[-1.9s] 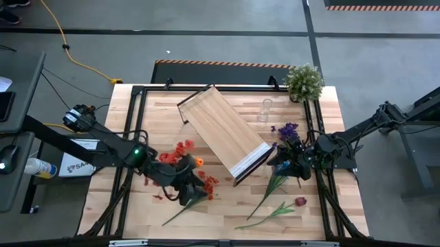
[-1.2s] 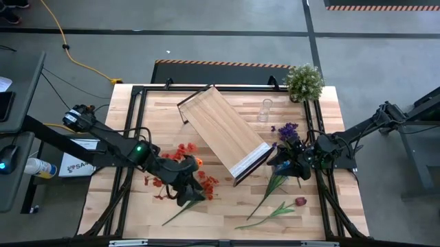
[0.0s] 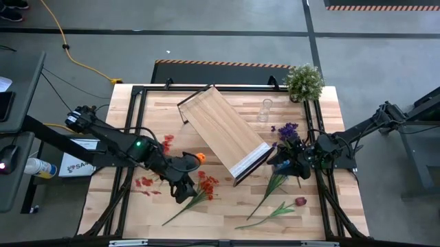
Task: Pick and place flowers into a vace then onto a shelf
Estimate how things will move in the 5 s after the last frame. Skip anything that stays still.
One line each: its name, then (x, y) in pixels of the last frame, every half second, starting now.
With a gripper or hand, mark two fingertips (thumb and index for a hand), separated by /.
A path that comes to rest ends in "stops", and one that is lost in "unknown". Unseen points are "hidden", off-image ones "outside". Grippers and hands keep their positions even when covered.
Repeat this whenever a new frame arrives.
red poppy flower bunch: (158, 167) (163, 167) (169, 165) (170, 166) (169, 167) (167, 165) (166, 164) (168, 163) (172, 161) (178, 159) (182, 155)
robot's left gripper: (194, 184)/(198, 195) (198, 183)/(202, 194) (205, 183)/(207, 195) (207, 185)/(210, 197) (205, 184)/(209, 196) (203, 182)/(206, 194) (203, 182)/(206, 194) (203, 178)/(205, 191) (204, 177)/(205, 191) (202, 180)/(202, 195) (204, 175)/(203, 190)

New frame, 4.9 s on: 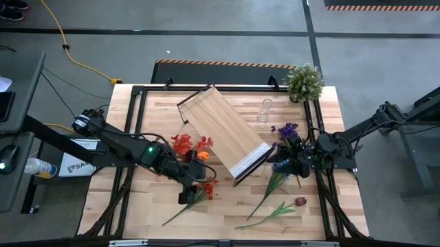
red poppy flower bunch: (182, 155) (183, 156) (180, 159) (175, 163) (175, 166) (175, 169) (175, 171) (177, 173) (182, 178) (184, 178) (179, 168)
orange tulip: (190, 163) (189, 165) (187, 165) (186, 165) (185, 167) (185, 169) (185, 171) (188, 174) (190, 178) (199, 187) (193, 183)
robot's left gripper: (204, 175)/(203, 190) (202, 179)/(201, 194) (198, 186)/(195, 201) (193, 190)/(189, 205) (191, 191)/(187, 207) (190, 202)/(184, 217) (192, 204)/(185, 219) (195, 206)/(189, 220) (195, 214)/(187, 226) (192, 209)/(185, 221) (189, 198)/(183, 210)

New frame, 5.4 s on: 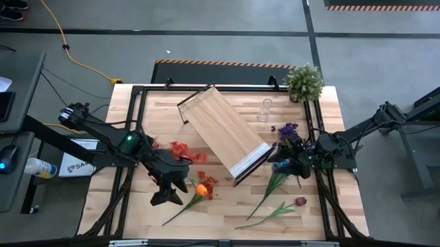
red poppy flower bunch: (175, 160) (171, 159) (169, 159) (168, 159) (167, 158) (167, 157) (169, 154) (173, 150) (176, 149) stops
orange tulip: (189, 180) (186, 167) stops
robot's left gripper: (187, 192)/(182, 205) (186, 191)/(182, 204) (186, 192)/(181, 205) (186, 191)/(181, 203) (192, 187)/(189, 198) (196, 180)/(195, 190) (196, 180)/(193, 192) (197, 173)/(196, 186) stops
robot's right gripper: (274, 171)/(266, 162) (274, 170)/(266, 162) (274, 170)/(266, 162) (275, 172)/(266, 163) (276, 170)/(266, 161) (258, 183)/(253, 169) (242, 190)/(239, 175) (244, 199)/(239, 182) stops

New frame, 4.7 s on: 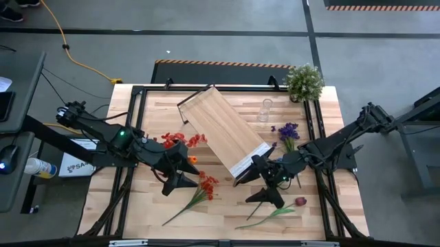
red poppy flower bunch: (178, 150) (178, 150) (178, 148) (175, 144) (172, 143) (164, 148) (153, 154) (146, 157) (147, 155) (149, 158) (149, 160)
robot's left gripper: (199, 174)/(198, 186) (199, 173)/(198, 186) (201, 169)/(201, 180) (199, 165)/(199, 178) (196, 165)/(196, 176) (193, 165)/(195, 175) (191, 166)/(194, 175) (186, 165)/(192, 172) (188, 165)/(194, 173) (189, 167)/(196, 176) (189, 168)/(197, 177)

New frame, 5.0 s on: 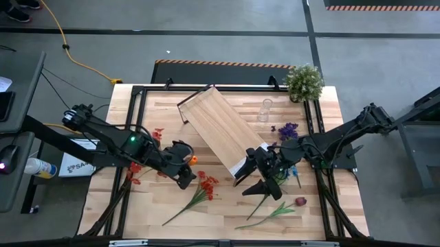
red poppy flower bunch: (149, 160) (150, 163) (152, 165) (159, 161) (159, 162) (160, 161) (160, 159) (160, 155) (162, 149) (167, 149) (170, 155)
orange tulip: (184, 165) (184, 165) (184, 162) (186, 155) (186, 153) (186, 153) (186, 153) (186, 153) (187, 154) (187, 158) (186, 161)
robot's left gripper: (189, 168)/(197, 177) (189, 169)/(198, 177) (191, 165)/(201, 168) (194, 156)/(205, 158) (194, 156)/(205, 158) (194, 156)/(205, 158) (194, 156)/(205, 158) (195, 155)/(203, 163) (195, 159)/(199, 171) (192, 170)/(193, 183) (185, 183)/(184, 197)
robot's right gripper: (242, 194)/(234, 178) (243, 196)/(234, 179) (242, 196)/(237, 177) (236, 202)/(232, 182) (232, 202)/(228, 182) (231, 209)/(227, 189) (227, 206)/(225, 186) (210, 218)/(208, 196) (211, 210)/(211, 189) (215, 197)/(217, 176) (216, 185)/(218, 166)

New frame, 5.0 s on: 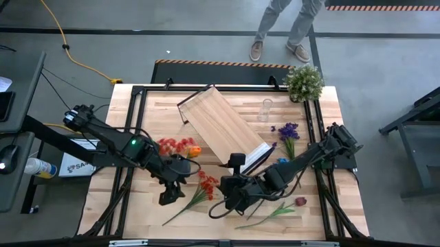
red poppy flower bunch: (170, 155) (161, 160) (165, 156) (167, 156) stops
human hand: outside outside outside (64, 194)/(75, 202) (65, 184)/(69, 194) outside outside outside outside outside outside
robot's right gripper: (216, 185)/(218, 166) (216, 183)/(218, 165) (217, 173)/(218, 154) (222, 160)/(220, 141) (223, 143)/(221, 124) (223, 132)/(217, 115) (219, 129)/(211, 112) (218, 129)/(209, 113) (219, 131)/(209, 115) stops

